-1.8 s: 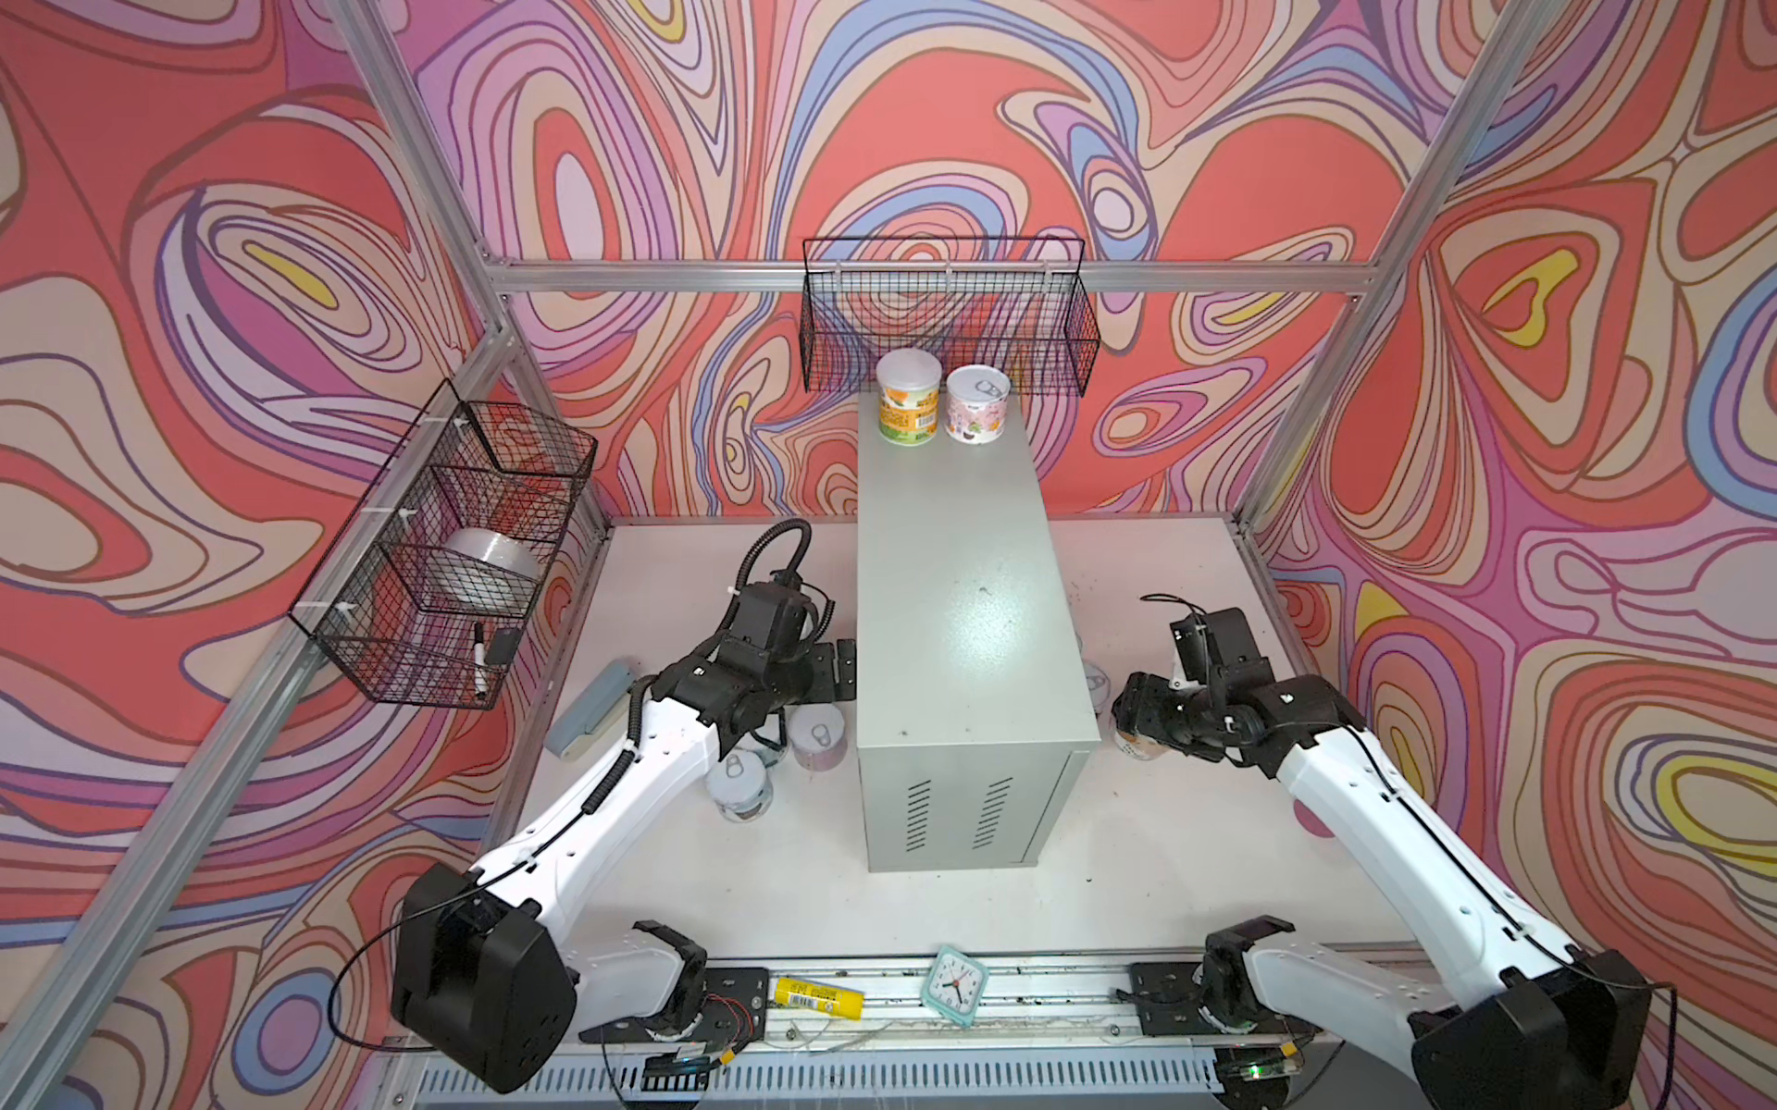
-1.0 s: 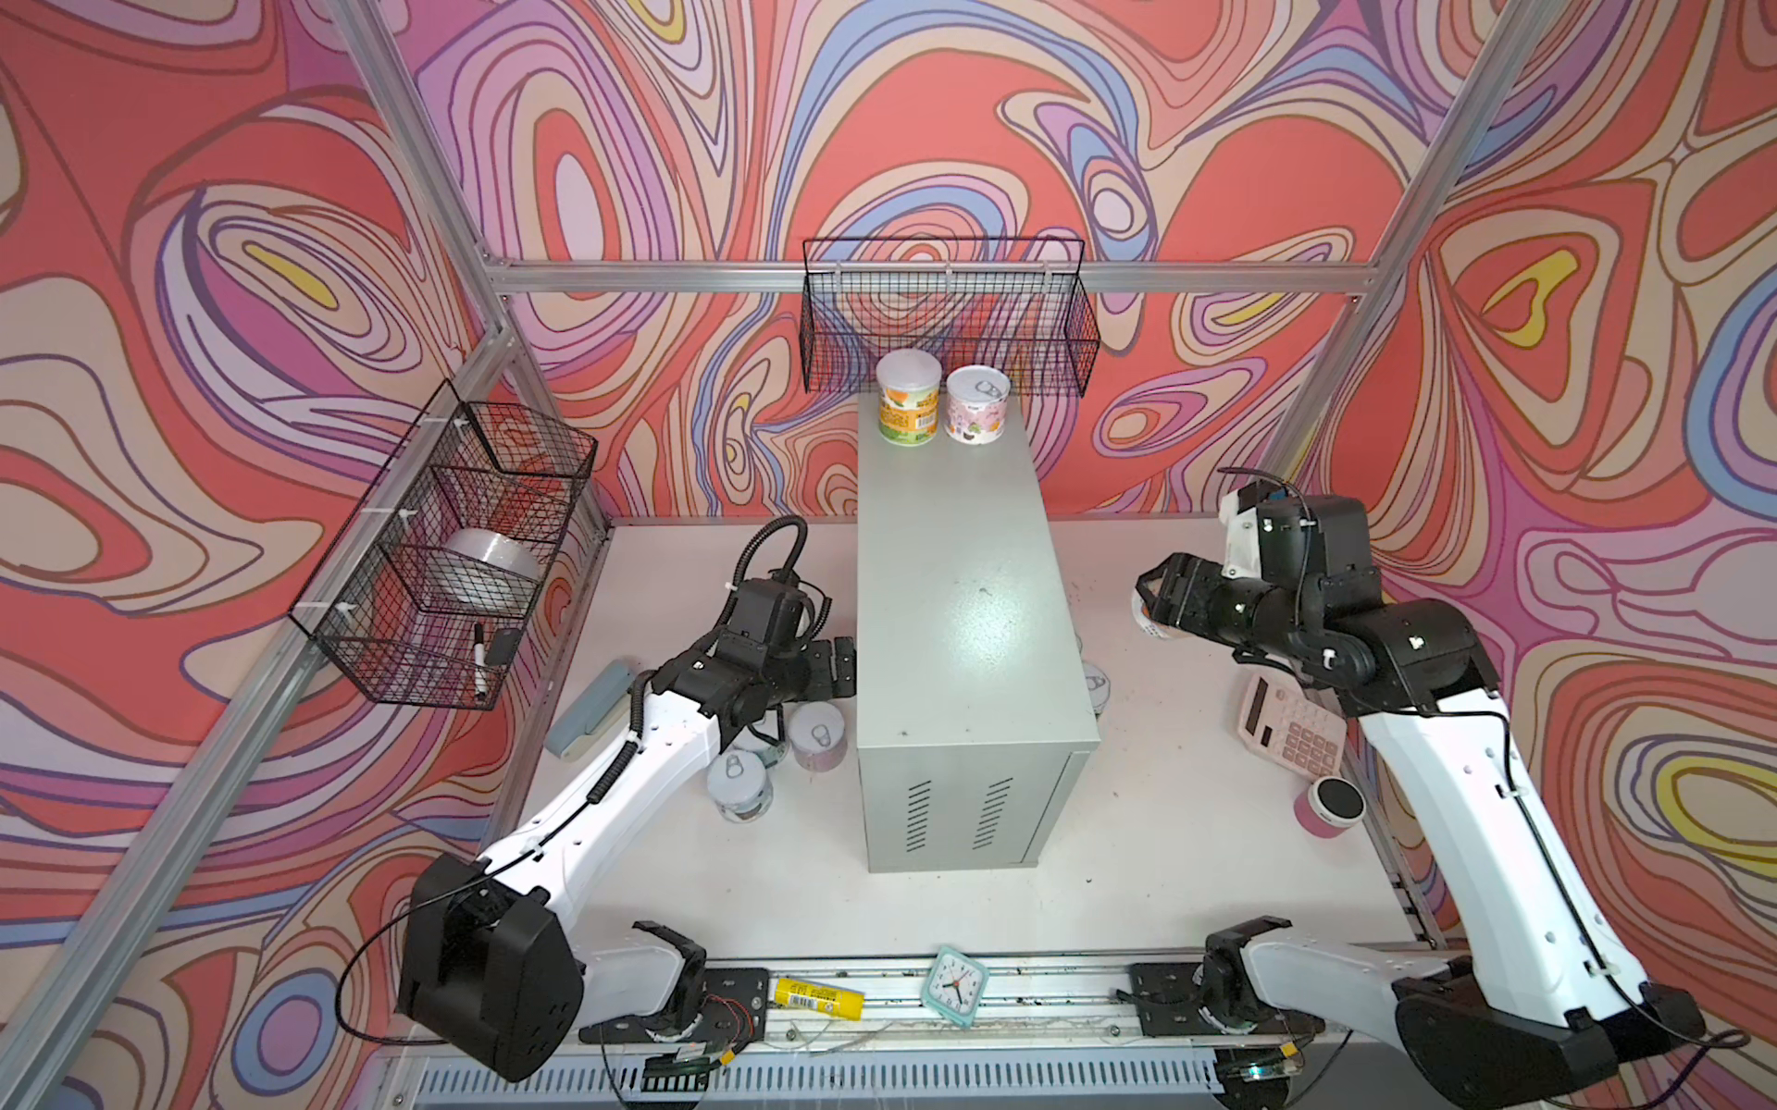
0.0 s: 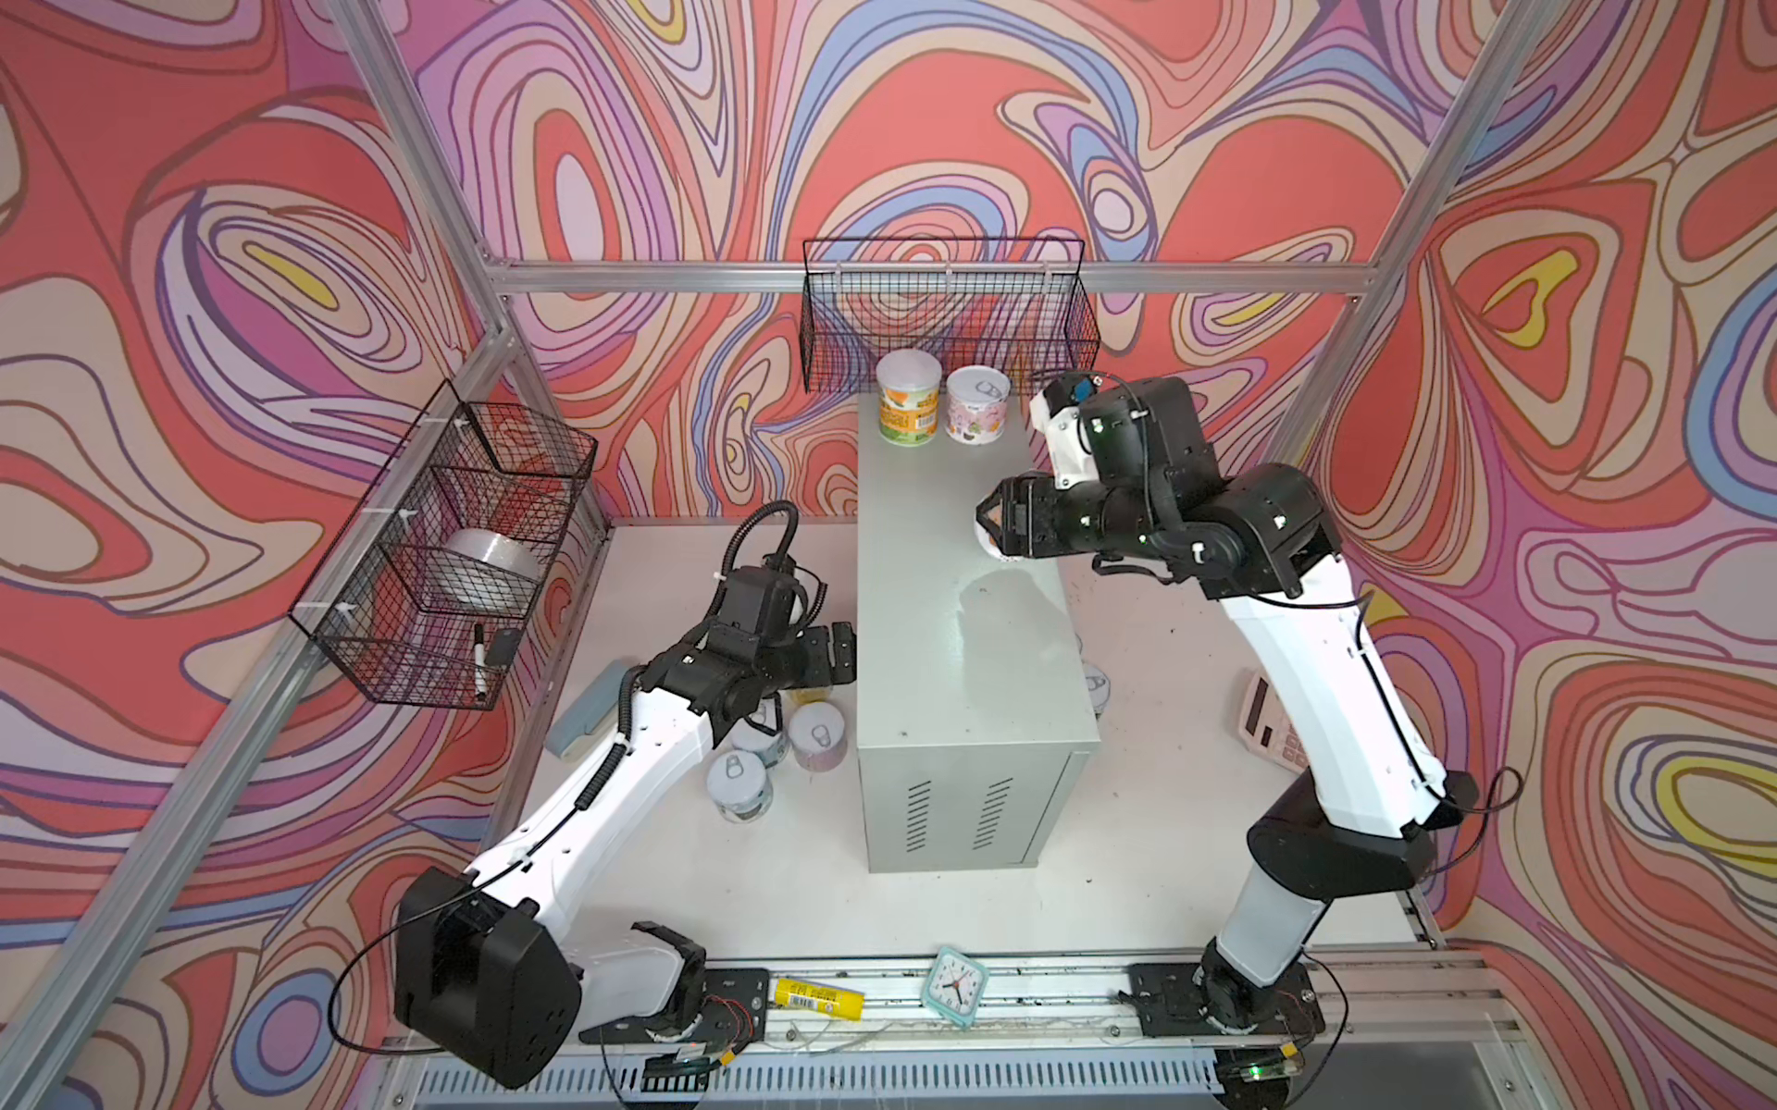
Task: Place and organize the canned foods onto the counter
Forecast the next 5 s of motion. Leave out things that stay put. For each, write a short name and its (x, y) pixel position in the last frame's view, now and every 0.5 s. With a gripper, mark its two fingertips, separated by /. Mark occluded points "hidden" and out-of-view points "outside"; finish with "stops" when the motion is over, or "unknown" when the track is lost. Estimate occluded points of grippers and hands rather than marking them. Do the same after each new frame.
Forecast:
orange and white can: (1008, 527) (989, 547) (990, 547) (992, 547) (994, 547) (994, 546) (983, 531) (950, 497) (940, 463) (926, 451) (919, 447)
robot's right gripper: (982, 512)/(1037, 508) (962, 538)/(1018, 529) (956, 537)/(1016, 526) (940, 501)/(1010, 489) (1029, 519)/(1095, 508) (1018, 577)/(1067, 566) (972, 564)/(1015, 553) (938, 525)/(980, 517) (930, 495)/(970, 490) (915, 479)/(954, 476) (906, 471)/(944, 469)

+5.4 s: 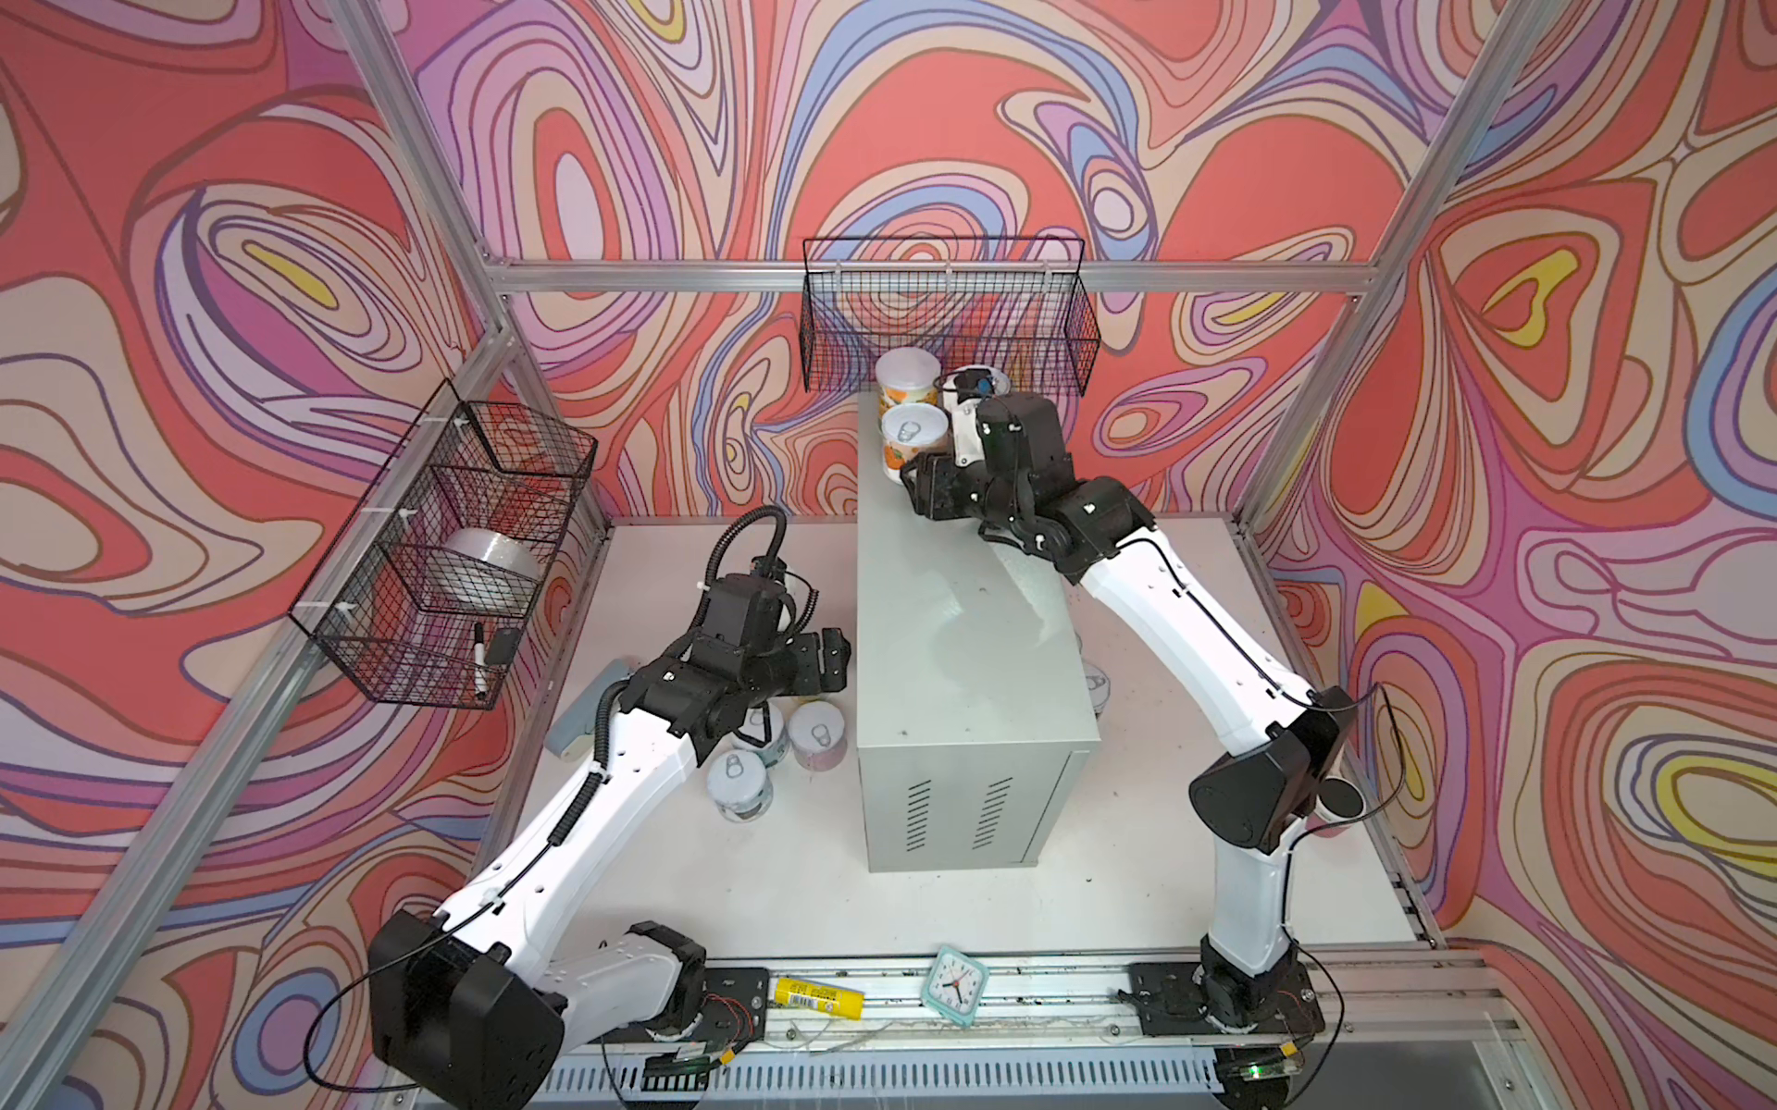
robot's left gripper: (780, 652)/(846, 649) (777, 654)/(844, 652) (764, 675)/(832, 672) (727, 738)/(800, 729) (706, 782)/(780, 769) (708, 778)/(778, 762) (711, 785)/(777, 768) (728, 793)/(783, 776) (732, 795)/(780, 781) (722, 732)/(777, 721) (684, 637)/(752, 634)
robot's right gripper: (904, 470)/(944, 468) (929, 483)/(976, 480) (1114, 564)/(1177, 572) (1104, 662)/(1160, 678) (1104, 672)/(1159, 689) (1105, 677)/(1159, 694) (1103, 681)/(1157, 698) (1104, 683)/(1157, 699) (1100, 683)/(1152, 699) (1113, 682)/(1167, 698) (1125, 689)/(1182, 706)

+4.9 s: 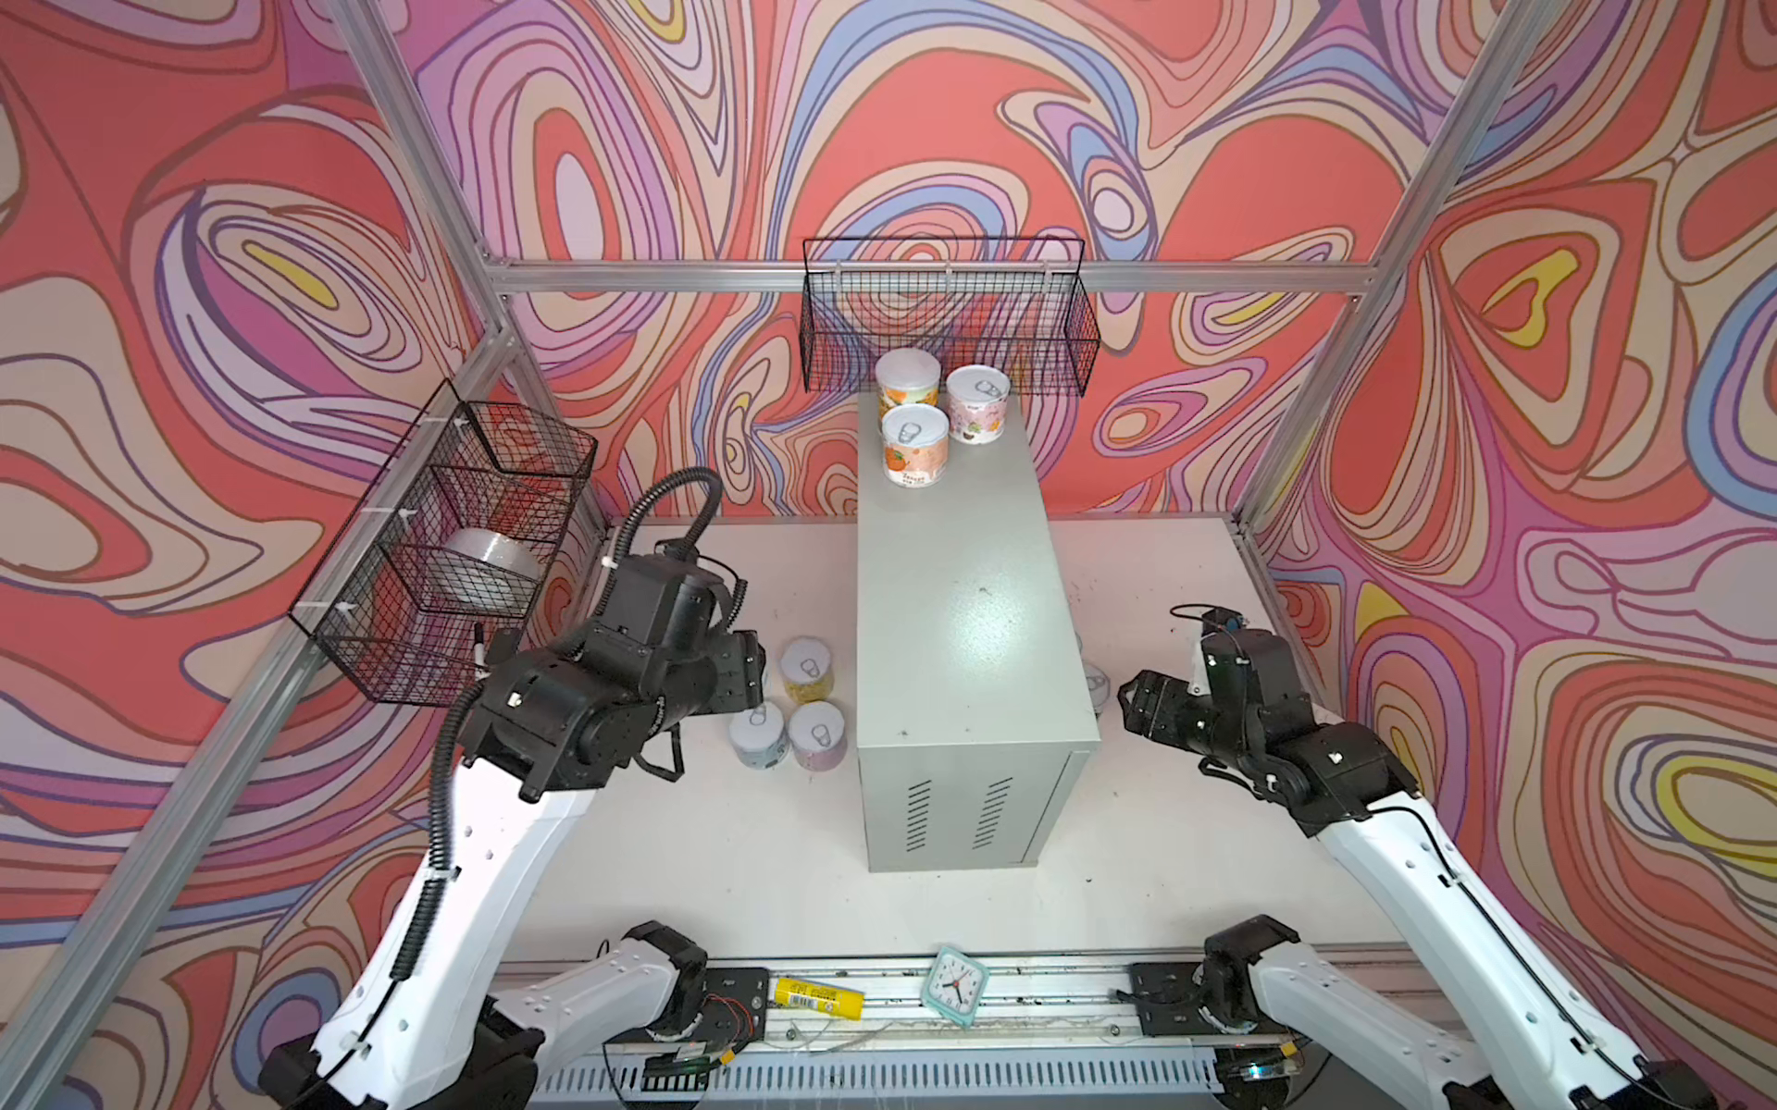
light blue and brown can: hidden hidden hidden hidden hidden (961, 568) (961, 566) (961, 566) (959, 547) (958, 527) (965, 489)
robot's left gripper: (691, 660)/(756, 656) (750, 580)/(818, 593) (884, 558)/(945, 589) (932, 553)/(991, 586) (934, 529)/(1013, 572) (919, 493)/(1003, 535) (789, 537)/(878, 557) (773, 579)/(854, 585) (750, 584)/(829, 582) (738, 598)/(814, 593) (733, 598)/(808, 592)
robot's right gripper: (1122, 692)/(1179, 708) (1133, 671)/(1191, 688) (1150, 661)/(1211, 677) (1161, 652)/(1222, 669) (1153, 650)/(1213, 666) (1144, 606)/(1201, 616) (1088, 577)/(1131, 572) (987, 600)/(1034, 578) (954, 588)/(1000, 565) (952, 556)/(995, 542) (961, 519)/(1010, 512)

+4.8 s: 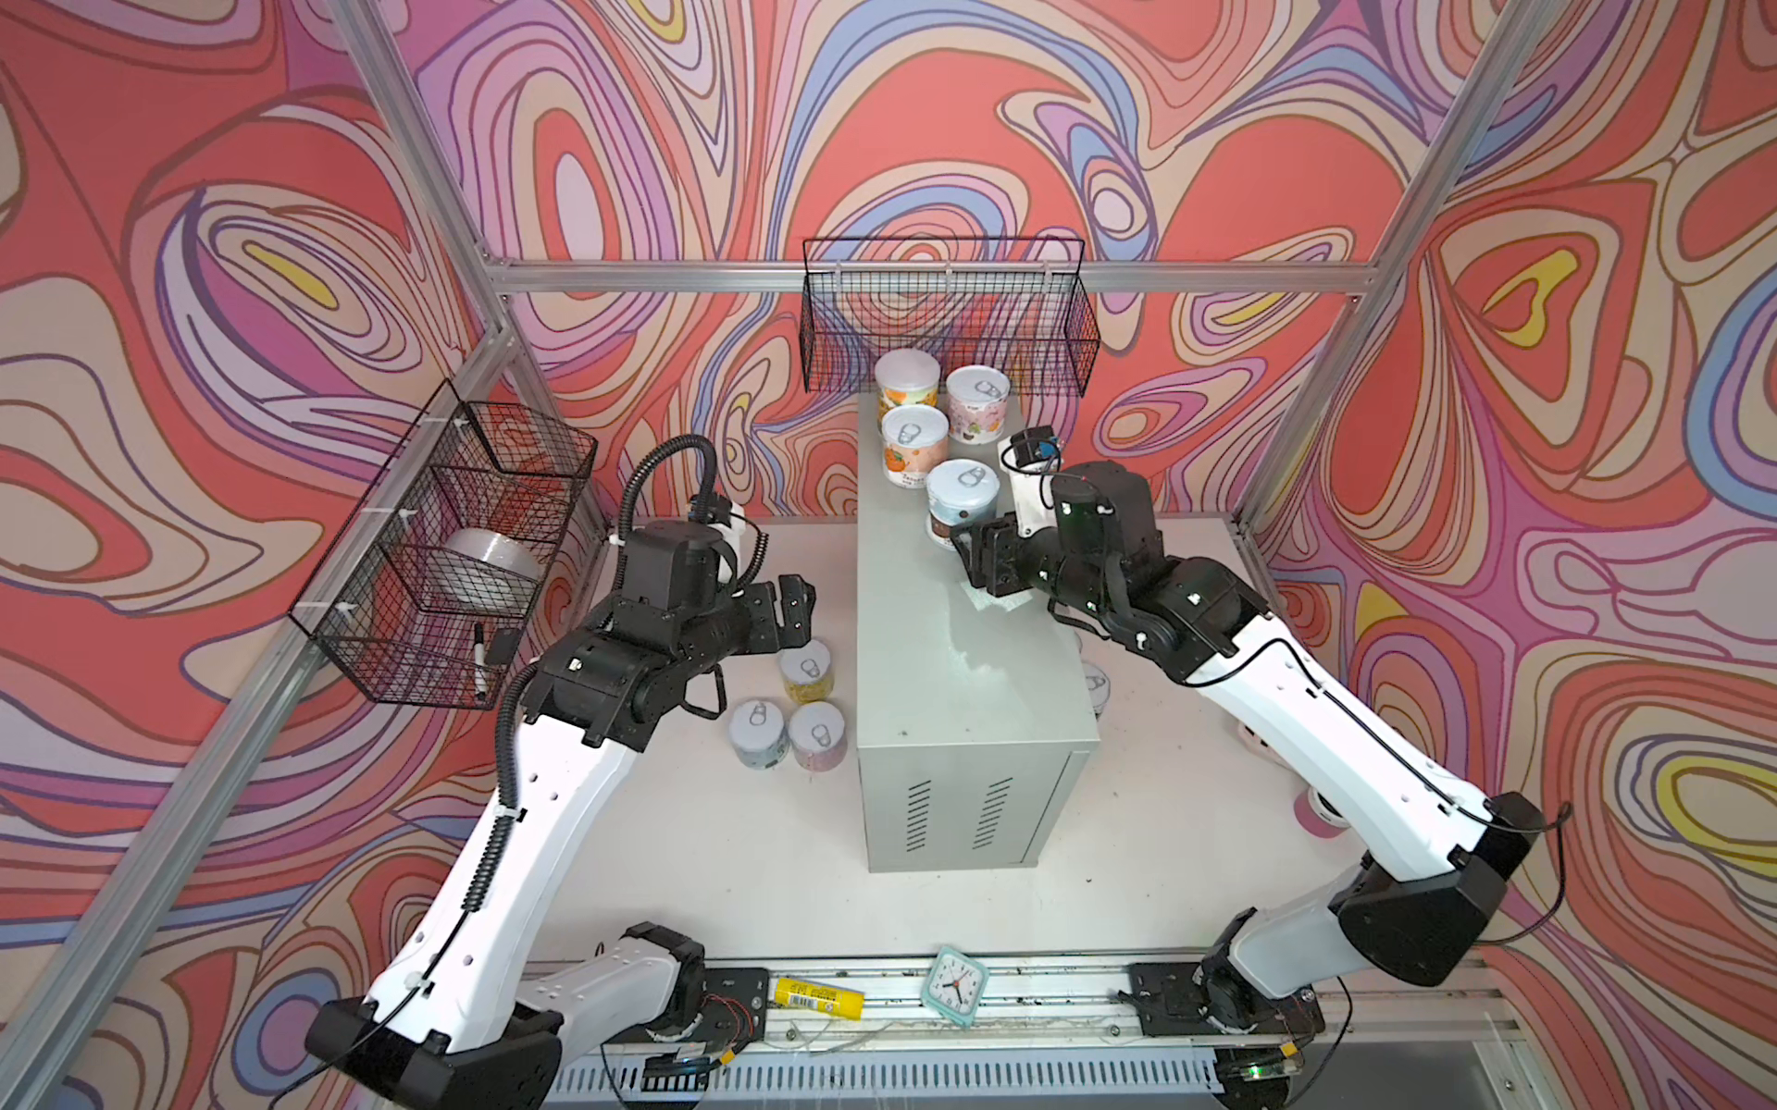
light blue and brown can: (961, 502) (972, 469) (977, 461) (980, 455) stops
robot's left gripper: (736, 599)/(811, 593) (732, 598)/(805, 592) (734, 600)/(806, 593) (744, 595)/(814, 589) (749, 595)/(818, 587) (751, 595)/(819, 587) (737, 613)/(811, 604) (721, 667)/(795, 655) (723, 691)/(794, 679) (736, 714)/(807, 706) (728, 719)/(799, 708)
robot's right gripper: (954, 531)/(1001, 520) (980, 500)/(1027, 497) (974, 494)/(1019, 492) (969, 477)/(1013, 477) (979, 473)/(1023, 475) (975, 468)/(1017, 471) (990, 491)/(1036, 489) (1126, 597)/(1182, 606) (1125, 666)/(1183, 680) (1094, 712)/(1149, 730) (1071, 707)/(1124, 727)

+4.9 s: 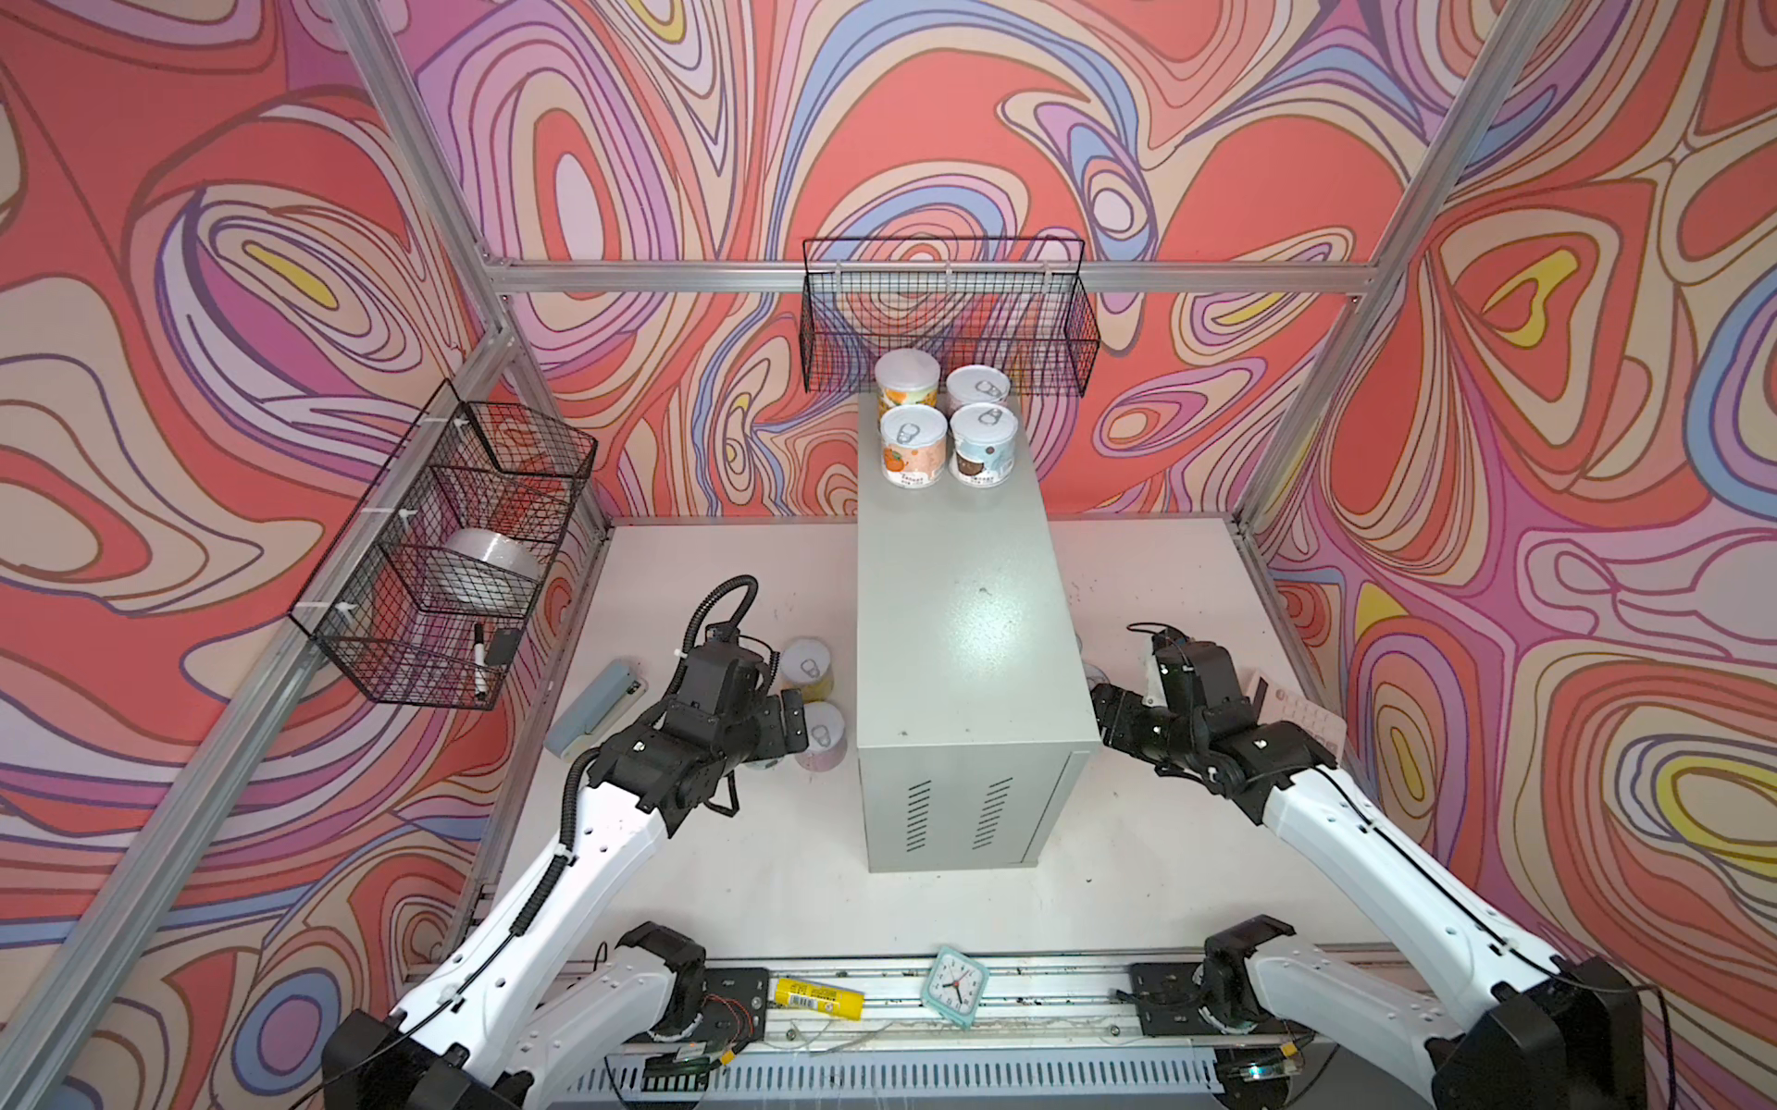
pale blue and white can: (1083, 691) (1083, 691) (1083, 691) (1083, 691) hidden hidden hidden (1083, 691) (1114, 667) (1142, 638) (1153, 608)
robot's right gripper: (1075, 709)/(1128, 728) (1064, 705)/(1117, 726) (1059, 658)/(1114, 675) (1056, 662)/(1113, 676) (1052, 679)/(1108, 691) (1049, 684)/(1100, 695) (1055, 682)/(1096, 691) (1060, 689)/(1103, 698) (1092, 654)/(1139, 664) (1126, 614)/(1179, 623) (1142, 586)/(1197, 593)

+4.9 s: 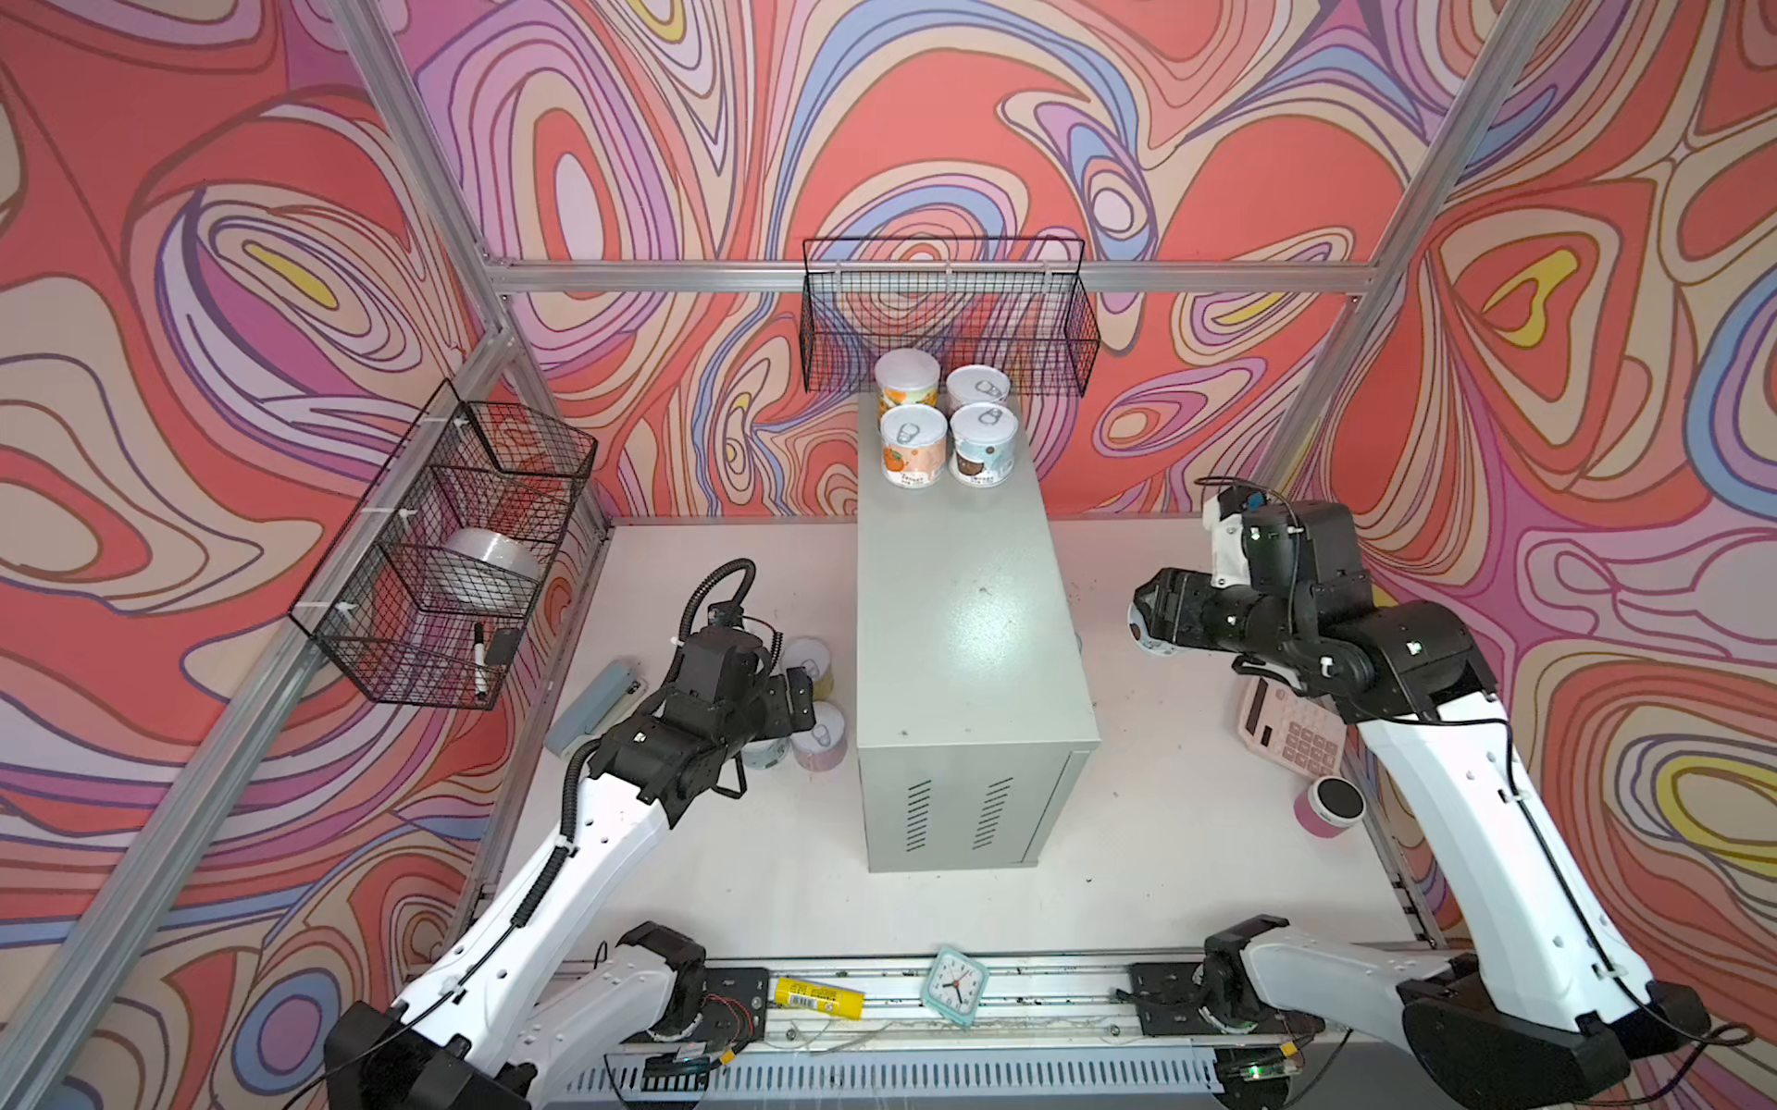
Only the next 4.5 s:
pale blue and white can: (1158, 622) (1135, 555) (1057, 530) (1016, 532) (998, 527) (1003, 527) (1008, 527) (1001, 523) (966, 508) (947, 499)
robot's right gripper: (1140, 595)/(1195, 603) (1127, 523)/(1179, 530) (1039, 498)/(1090, 499) (986, 519)/(1038, 513) (966, 512)/(1023, 505) (964, 497)/(1029, 488) (1011, 531)/(1065, 521) (987, 531)/(1041, 520) (949, 528)/(996, 518) (933, 520)/(977, 512)

